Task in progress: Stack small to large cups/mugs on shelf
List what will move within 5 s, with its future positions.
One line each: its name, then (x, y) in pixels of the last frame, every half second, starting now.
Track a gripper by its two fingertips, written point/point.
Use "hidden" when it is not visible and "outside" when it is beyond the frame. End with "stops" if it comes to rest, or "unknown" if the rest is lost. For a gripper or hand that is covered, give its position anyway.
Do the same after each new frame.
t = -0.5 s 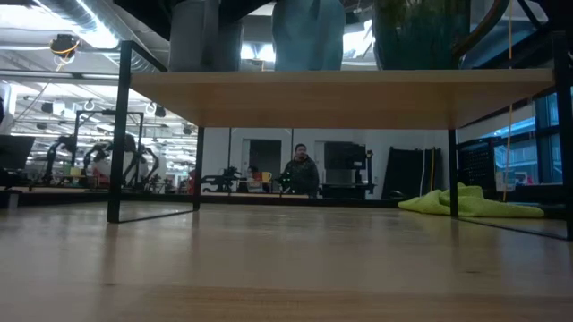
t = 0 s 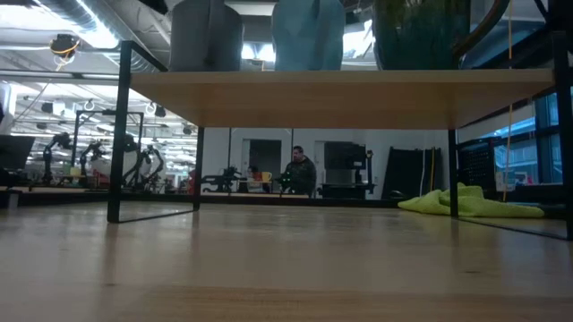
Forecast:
robot's left gripper: (167, 14)/(162, 11) outside outside outside outside outside outside outside (109, 56)/(98, 45) (144, 102)/(139, 95) (140, 151)/(135, 146)
robot's right gripper: outside outside outside outside outside outside outside outside outside (479, 42)/(477, 46) (475, 76)/(476, 76)

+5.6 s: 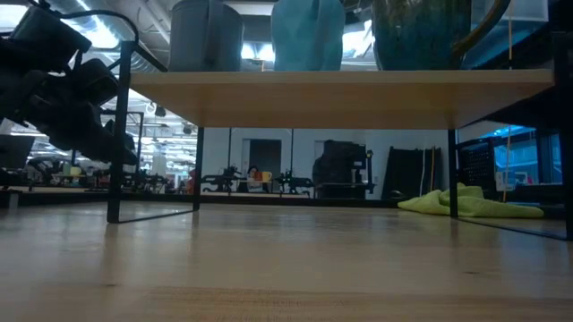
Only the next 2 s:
robot's left gripper: (135, 164)/(130, 162) (131, 176)/(125, 174) stops

